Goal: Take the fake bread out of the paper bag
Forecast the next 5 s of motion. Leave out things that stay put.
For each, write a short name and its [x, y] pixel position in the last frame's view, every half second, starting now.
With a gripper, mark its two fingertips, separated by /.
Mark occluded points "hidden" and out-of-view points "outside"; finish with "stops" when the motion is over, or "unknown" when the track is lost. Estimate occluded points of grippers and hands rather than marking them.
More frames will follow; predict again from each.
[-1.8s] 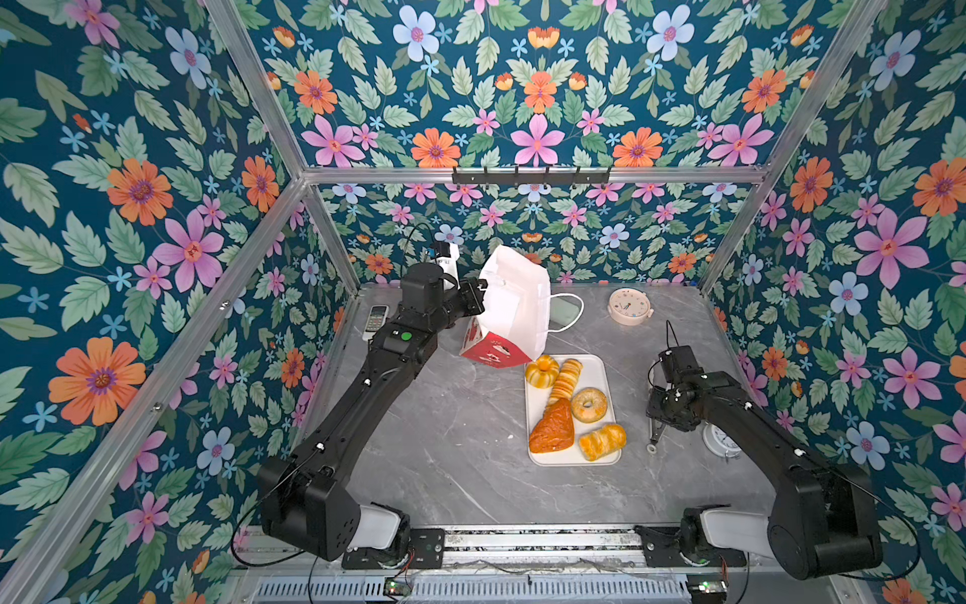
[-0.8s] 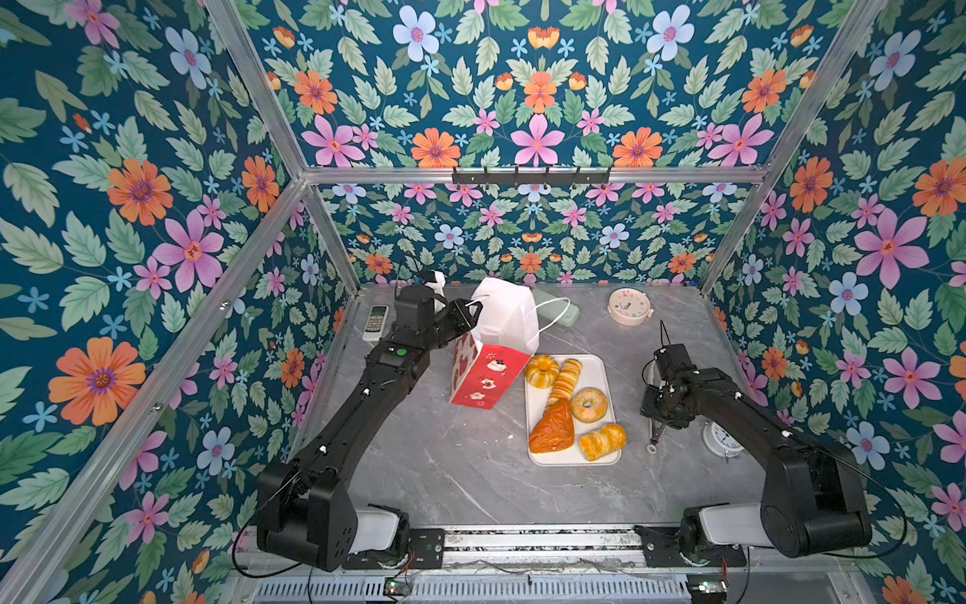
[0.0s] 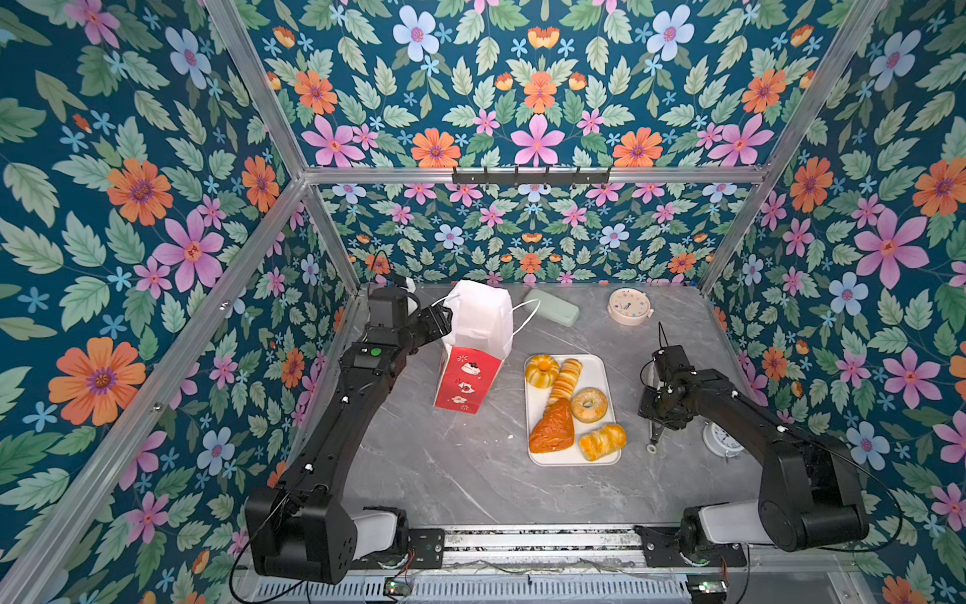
red and white paper bag: [474, 347] [460, 352] [441, 364] [433, 362] [435, 374] [438, 362] [439, 362] [445, 361] [462, 356] stops
robot's left gripper: [432, 321]/[451, 311] [405, 321]/[431, 310] [401, 332]/[423, 323] [412, 317]/[428, 310] [414, 318]/[430, 311] [419, 309]/[435, 301] [420, 307]/[436, 300] [421, 305]/[437, 298] [436, 307]/[452, 300] stops
robot's right gripper: [641, 413]/[658, 421] [639, 413]/[656, 420] [636, 410]/[654, 417] [590, 366]/[607, 368] [528, 341]/[540, 344] [521, 374]/[531, 379] [505, 356]/[515, 362] [504, 362]/[509, 364] [520, 330]/[525, 332] [519, 316]/[523, 317] [524, 320]/[531, 321]

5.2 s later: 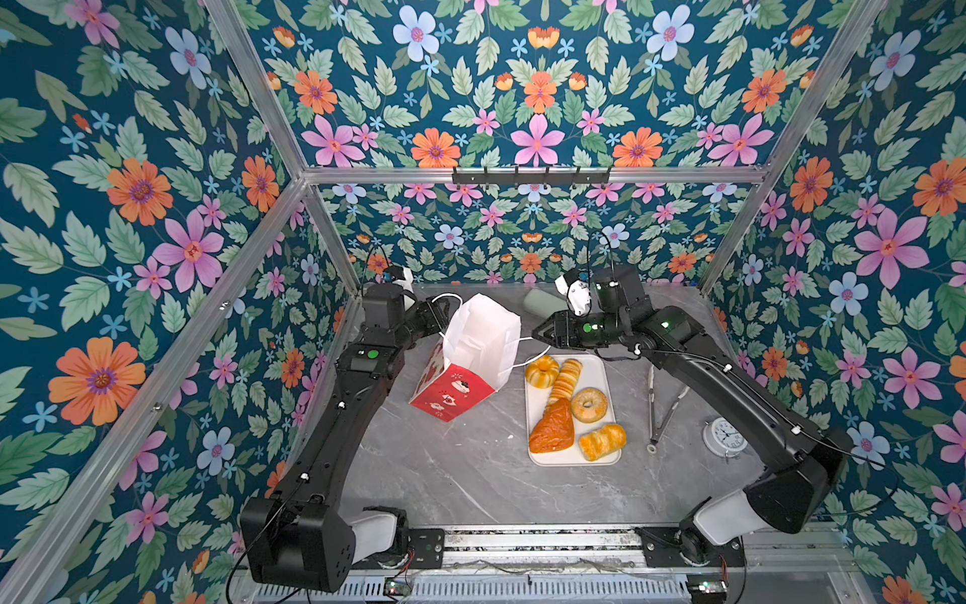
robot's left gripper: [429, 308]/[447, 301] [429, 306]/[447, 299] [428, 306]/[447, 299] [432, 308]/[449, 301] [431, 313]/[453, 304] [428, 317]/[455, 312] [430, 331]/[457, 326] [425, 313]/[459, 311] [372, 308]/[416, 300] [343, 352]/[385, 337] [368, 376]/[402, 365]
robot's right gripper: [533, 333]/[544, 335] [539, 341]/[550, 343] [533, 343]/[543, 346] [538, 322]/[538, 322] [536, 319]/[537, 319] [529, 316]/[531, 316] [520, 311]/[522, 311] [520, 313]/[524, 314] [534, 314]/[547, 317] [616, 334]/[639, 331] [659, 366]/[690, 370]

